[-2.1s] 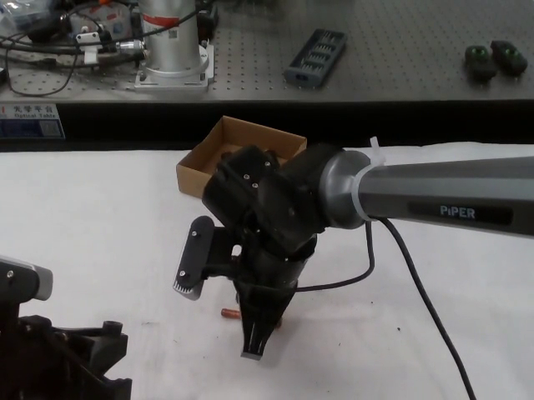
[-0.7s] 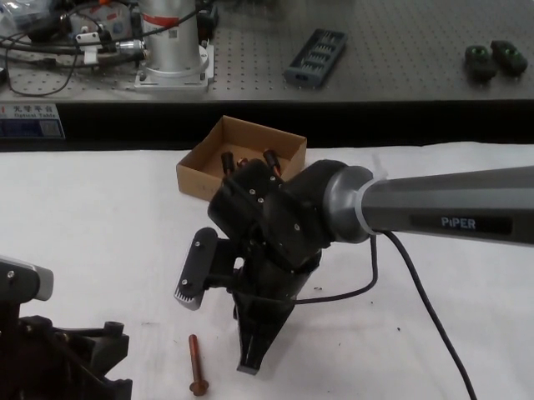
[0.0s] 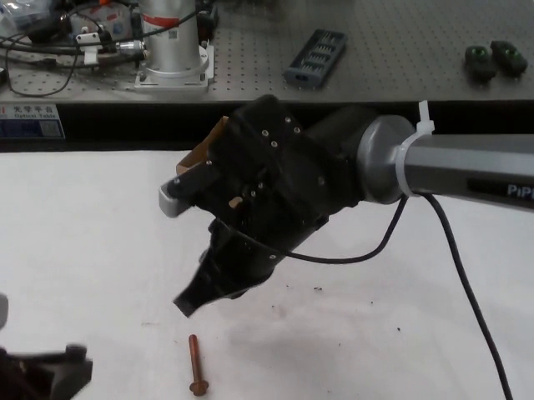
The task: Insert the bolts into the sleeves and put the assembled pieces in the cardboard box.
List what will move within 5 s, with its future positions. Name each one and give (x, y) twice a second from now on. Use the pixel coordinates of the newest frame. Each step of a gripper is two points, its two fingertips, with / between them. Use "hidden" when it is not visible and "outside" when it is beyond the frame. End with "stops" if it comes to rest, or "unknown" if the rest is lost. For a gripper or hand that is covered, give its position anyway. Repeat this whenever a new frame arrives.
copper bolt: (196, 367) (196, 367) (196, 367) (196, 367) (196, 367) (196, 367) (213, 366) (282, 328) (302, 364) (301, 354) (300, 349)
black sleeve: (78, 362) (85, 398) (88, 398) hidden hidden (129, 398) (124, 398) (119, 398) (118, 398) hidden hidden
robot's left gripper: (61, 393)/(76, 398) outside outside outside outside outside outside outside outside outside outside
robot's right gripper: (210, 285)/(213, 283) (190, 291)/(204, 284) (172, 331)/(194, 319) (175, 335)/(196, 322) (191, 354)/(212, 342) (191, 359)/(210, 348) (209, 354)/(213, 351) (291, 301)/(291, 295) (303, 374)/(299, 363) (290, 341)/(291, 314) (234, 303)/(253, 296)

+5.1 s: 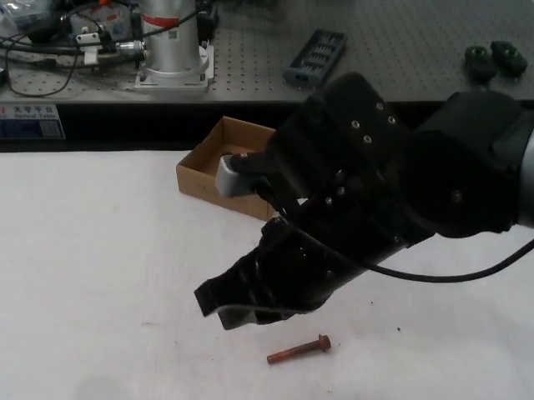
copper bolt: (300, 349) (300, 349) (300, 349) (300, 349) (298, 348) (289, 341) (280, 335) (276, 332) stops
robot's right gripper: (234, 306)/(250, 303) (300, 348)/(340, 357) (290, 286)/(314, 313) (299, 314)/(335, 360) (317, 300)/(350, 348) (310, 302)/(332, 335) (287, 262)/(306, 295) (208, 263)/(228, 291) (204, 253)/(221, 285) (272, 296)/(304, 319) (284, 312)/(317, 335)

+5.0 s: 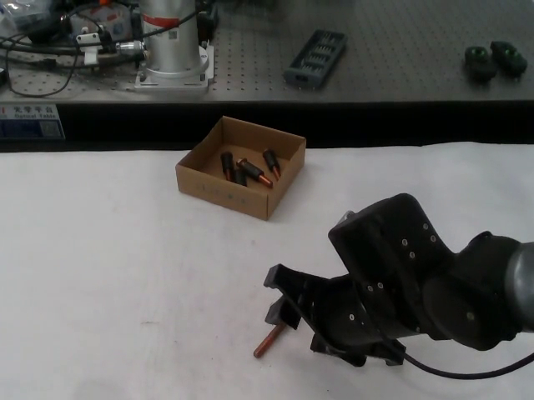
copper bolt: (276, 332) (276, 332) (276, 332) (276, 332) (281, 336) (286, 340) (297, 344) (324, 338) (342, 338) (344, 345) (347, 353)
robot's right gripper: (284, 312)/(317, 335) (288, 303)/(322, 324) (290, 280)/(327, 301) (280, 306)/(317, 324) (275, 308)/(312, 324) (297, 319)/(319, 328) (310, 324)/(320, 328) (297, 292)/(308, 291) (350, 319)/(360, 315) (341, 321)/(364, 309) (334, 346)/(366, 332)

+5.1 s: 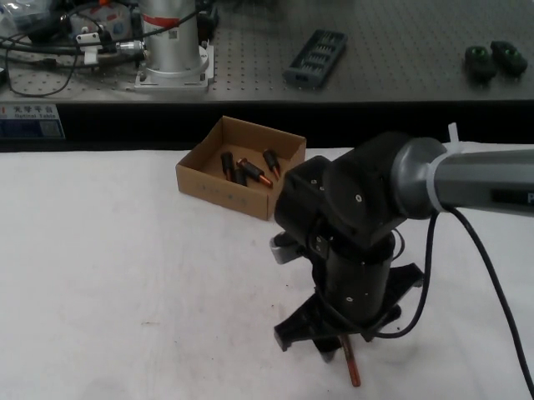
copper bolt: (348, 354) (348, 356) (344, 358) (339, 359) (339, 329) (343, 277) (341, 235) (319, 230) (294, 230) (270, 246) (258, 268)
black sleeve: hidden hidden hidden hidden hidden hidden (96, 302) (118, 285) (181, 293) (230, 317) (245, 335)
robot's left gripper: outside outside outside outside outside outside (63, 304)/(76, 310) (72, 284)/(85, 291) (204, 315)/(213, 326) (232, 330)/(239, 344) (241, 345)/(248, 360)
robot's right gripper: (324, 342)/(356, 329) (324, 346)/(356, 334) (324, 352)/(357, 341) (337, 350)/(343, 348) (335, 295)/(341, 293) (313, 207)/(320, 204) (343, 218)/(350, 215) (319, 220)/(325, 215) (289, 217)/(294, 210) (259, 251)/(264, 244) (256, 256)/(260, 250)

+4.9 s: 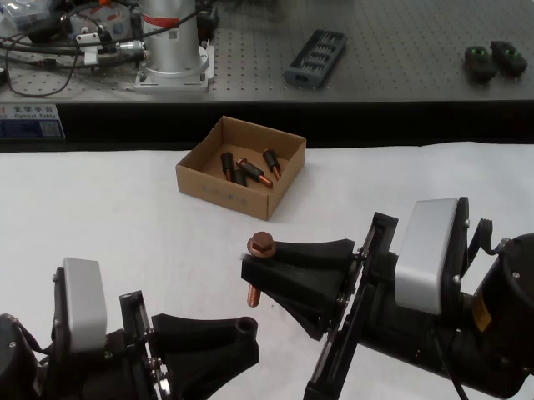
copper bolt: (259, 267) (255, 275) (252, 287) (247, 299) (242, 312) (246, 305) (254, 319) (248, 237) (232, 122) (242, 90) (256, 110)
black sleeve: (246, 335) (243, 333) (243, 333) (243, 333) (243, 333) (243, 327) (254, 318) (249, 229) (232, 113) (242, 82) (257, 104)
robot's left gripper: (243, 346)/(249, 361) (240, 343)/(247, 358) (240, 343)/(247, 358) (244, 343)/(250, 358) (247, 345)/(252, 360) (245, 341)/(251, 355) (242, 324)/(250, 336) (250, 243)/(260, 252) (223, 130)/(235, 132) (244, 82)/(256, 83) (263, 129)/(273, 129)
robot's right gripper: (256, 256)/(261, 249) (250, 265)/(254, 258) (249, 272)/(253, 266) (248, 287)/(252, 281) (242, 300)/(246, 294) (245, 294)/(256, 280) (275, 273)/(313, 246) (321, 233)/(363, 219) (383, 228)/(430, 224) (385, 232)/(431, 232) (394, 225)/(440, 227)

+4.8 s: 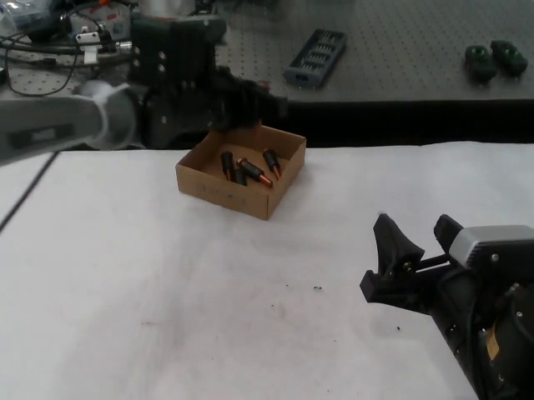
copper bolt: (260, 107) (250, 116) (251, 142) (261, 169) (271, 177) (274, 177) stops
black sleeve: (261, 100) (250, 110) (252, 137) (262, 164) (273, 173) (275, 175) stops
robot's left gripper: (261, 115)/(271, 115) (248, 125)/(258, 125) (251, 142)/(261, 142) (255, 172)/(264, 171) (252, 174)/(273, 172) (266, 172)/(290, 174) (236, 114)/(247, 116) (135, 48)/(135, 48) outside outside outside
robot's right gripper: (393, 225)/(439, 227) (394, 225)/(440, 227) (394, 225)/(440, 227) (394, 225)/(440, 227) (394, 225)/(440, 227) (395, 225)/(441, 227) (422, 224)/(470, 228) (520, 208)/outside outside outside outside

